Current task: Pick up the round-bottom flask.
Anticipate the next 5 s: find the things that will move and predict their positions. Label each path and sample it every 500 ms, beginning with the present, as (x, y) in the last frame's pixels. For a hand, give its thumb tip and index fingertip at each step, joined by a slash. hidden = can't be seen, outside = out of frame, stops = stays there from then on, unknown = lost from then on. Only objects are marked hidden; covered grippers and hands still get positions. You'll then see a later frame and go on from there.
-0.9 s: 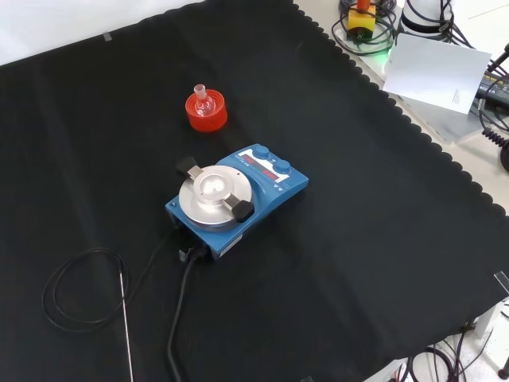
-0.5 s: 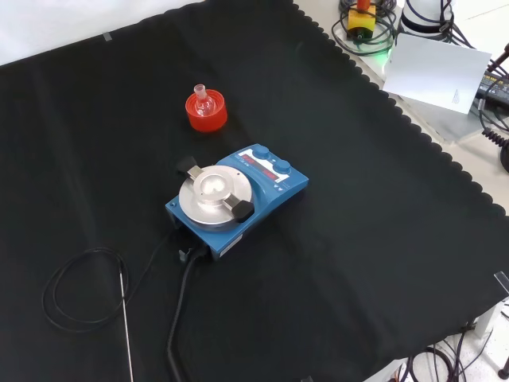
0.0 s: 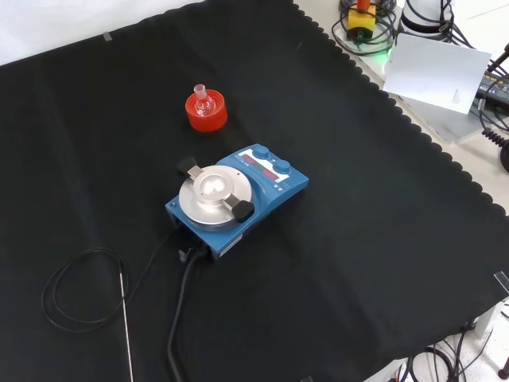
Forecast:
white five-fingered robot hand: outside outside outside outside outside (215, 87)/(175, 83) (212, 94)/(174, 89) (211, 96)/(175, 91) (210, 96)/(180, 91) (209, 97)/(185, 91) (208, 98)/(187, 92)

